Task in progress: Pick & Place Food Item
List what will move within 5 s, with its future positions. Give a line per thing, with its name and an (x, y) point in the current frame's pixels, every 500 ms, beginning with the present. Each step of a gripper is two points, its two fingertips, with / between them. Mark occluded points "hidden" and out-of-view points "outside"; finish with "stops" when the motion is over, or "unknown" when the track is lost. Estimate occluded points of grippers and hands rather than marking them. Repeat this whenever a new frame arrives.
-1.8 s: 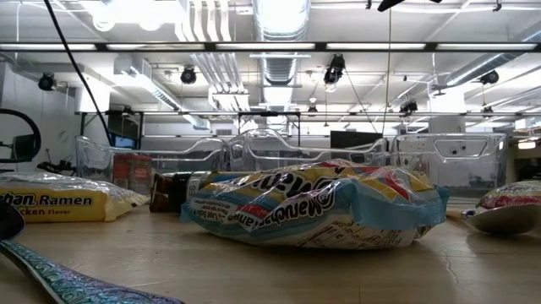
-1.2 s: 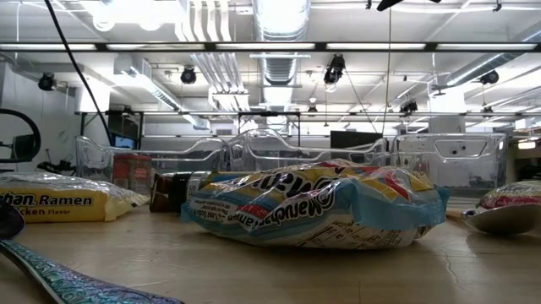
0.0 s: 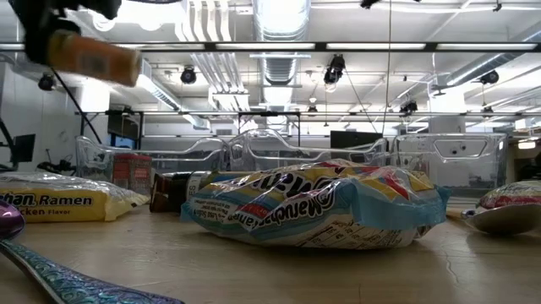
orange spice jar: (87, 57) (159, 39) (184, 30) hidden hidden hidden hidden hidden hidden hidden hidden
robot's left gripper: (43, 64)/(33, 41) (114, 42)/(123, 14) (144, 29)/outside outside outside outside outside outside outside outside outside
robot's right gripper: outside/(358, 5) outside outside outside outside outside outside outside outside outside outside

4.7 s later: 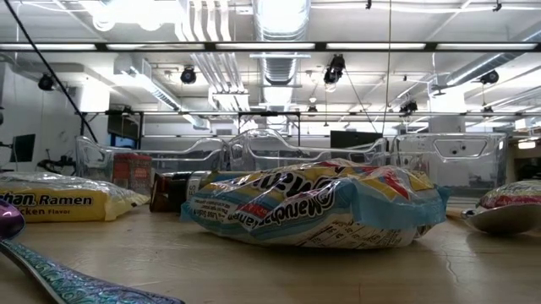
orange spice jar: hidden hidden hidden hidden hidden hidden (210, 49) (197, 107) (194, 126) (201, 140) (204, 153)
robot's left gripper: outside outside outside outside outside outside (223, 49)/(229, 33) (207, 101)/(218, 93) (197, 120)/(209, 113) (207, 136)/(221, 130) (206, 152)/(221, 147)

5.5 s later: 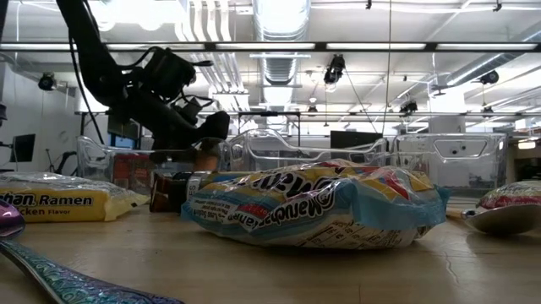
robot's left gripper: (210, 161)/(225, 156) (210, 163)/(230, 155) (219, 128)/(235, 112) (191, 95)/(196, 83) (156, 129)/(152, 113) (136, 163)/(128, 151) (139, 191)/(130, 181) (150, 182)/(143, 171) (149, 188)/(139, 179) (141, 192)/(131, 180) (134, 207)/(126, 196)

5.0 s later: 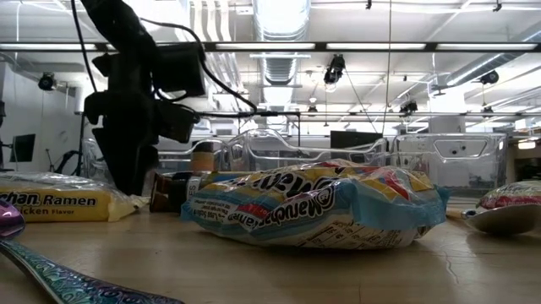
yellow ramen packet: (64, 197) (68, 197) (75, 184) (116, 155) (149, 128) (209, 68) (258, 63) (287, 112) (285, 149) (276, 157) (273, 154)
robot's left gripper: (134, 207)/(126, 196) (129, 212)/(123, 205) (112, 208)/(111, 208) (151, 119)/(151, 119) (171, 79)/(171, 79) (214, 15)/(214, 15) (263, 23)/(263, 23) (288, 69)/(288, 69) (291, 110)/(291, 110) (267, 126)/(267, 126) (264, 115)/(264, 115)

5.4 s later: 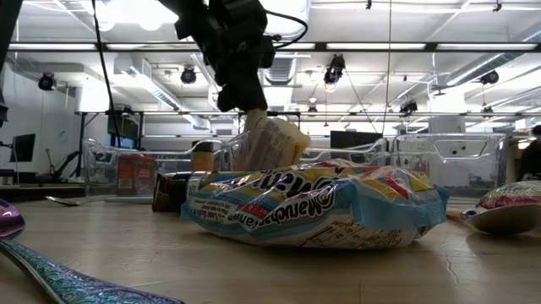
yellow ramen packet: (270, 152) (267, 152) (262, 155) (256, 160) stops
robot's left gripper: (261, 117)/(264, 108) (273, 93)/(279, 75) (229, 64)/(218, 44) (201, 131)/(188, 122) (202, 128)/(184, 118) (205, 127)/(185, 113) (199, 175)/(166, 163) (213, 180)/(182, 173) (206, 191)/(175, 186) (206, 184)/(189, 181) (198, 187)/(175, 180)

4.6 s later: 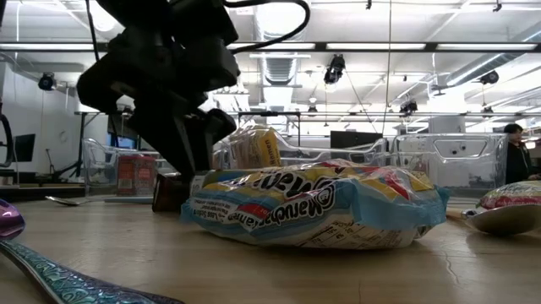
green herb jar: (220, 192) (211, 193) (210, 194) (214, 194) (212, 171) (221, 102) (233, 47) (244, 31) (252, 16) (251, 9) (251, 2)
reddish-brown spice jar: (181, 192) (179, 192) (170, 192) stops
robot's left gripper: (205, 183)/(188, 180) (197, 190)/(169, 182) (201, 213)/(156, 209) (194, 213)/(163, 212) (184, 201)/(156, 197) (194, 98)/(178, 81) (202, 57)/(214, 30) (225, 29)/(235, 1) (228, 15)/outside (228, 3)/outside outside
robot's right gripper: outside outside outside outside outside outside outside outside (279, 1)/outside (272, 12)/(265, 1) (268, 26)/(262, 11)

